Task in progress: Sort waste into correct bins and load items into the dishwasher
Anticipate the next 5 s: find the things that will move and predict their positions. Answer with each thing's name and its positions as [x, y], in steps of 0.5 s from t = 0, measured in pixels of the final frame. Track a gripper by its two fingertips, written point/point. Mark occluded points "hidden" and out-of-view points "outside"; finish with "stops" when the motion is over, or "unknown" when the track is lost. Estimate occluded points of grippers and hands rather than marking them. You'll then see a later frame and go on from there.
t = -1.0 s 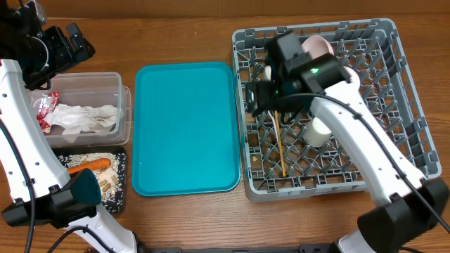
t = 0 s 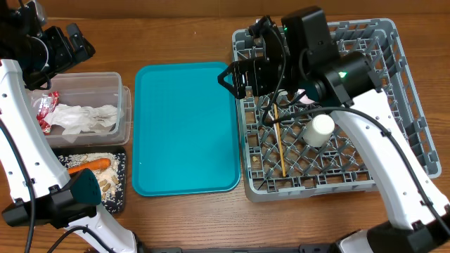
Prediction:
robot's left gripper: [59, 72]/[94, 50] [59, 72]/[94, 50] [59, 72]/[94, 50] [59, 72]/[94, 50] [59, 72]/[94, 50] [59, 72]/[94, 50] [59, 72]/[94, 50] [59, 72]/[94, 50] [30, 88]/[80, 68] [91, 139]/[135, 129] [115, 143]/[148, 134]
robot's right gripper: [222, 81]/[251, 69] [322, 121]/[371, 88] [363, 187]/[415, 172] [327, 148]/[369, 138] [315, 143]/[352, 135] [310, 148]/[347, 140] stops

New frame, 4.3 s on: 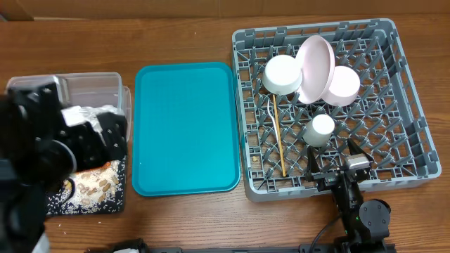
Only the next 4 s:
robot's left gripper: [77, 133]/[124, 120] [108, 139]/[145, 130] [121, 145]/[152, 138] [129, 158]/[159, 151] [128, 148]/[165, 150] stops

